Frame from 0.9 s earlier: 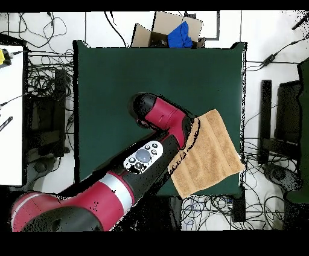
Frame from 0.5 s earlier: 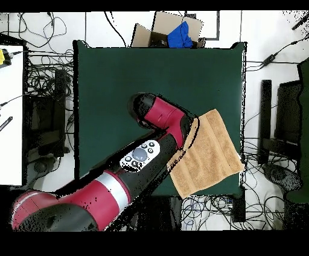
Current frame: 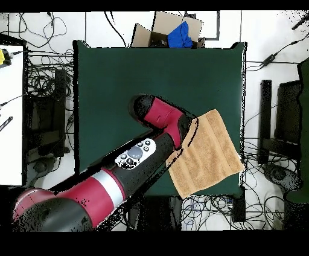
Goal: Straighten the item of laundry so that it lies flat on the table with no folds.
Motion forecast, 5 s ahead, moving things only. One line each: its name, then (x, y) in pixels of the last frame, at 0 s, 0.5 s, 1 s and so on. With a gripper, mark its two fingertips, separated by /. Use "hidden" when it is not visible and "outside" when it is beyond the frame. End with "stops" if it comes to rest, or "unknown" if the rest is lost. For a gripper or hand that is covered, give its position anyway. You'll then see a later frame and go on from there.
gripper: (177, 124)/(177, 124) (180, 120)/(180, 120) (181, 117)/(181, 117) (181, 117)/(181, 117) (179, 117)/(179, 117) (175, 120)/(175, 120) (171, 126)/(171, 126) (170, 130)/(170, 130) (170, 132)/(170, 132) (174, 134)/(174, 134) (173, 135)/(173, 135)

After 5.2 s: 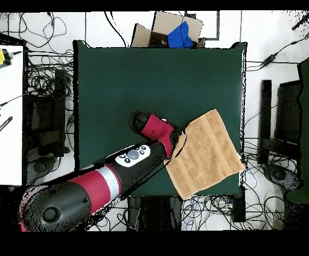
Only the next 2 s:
gripper: (174, 135)/(174, 135) (172, 142)/(172, 142) (165, 148)/(165, 148) (157, 147)/(157, 147) (150, 151)/(150, 151)

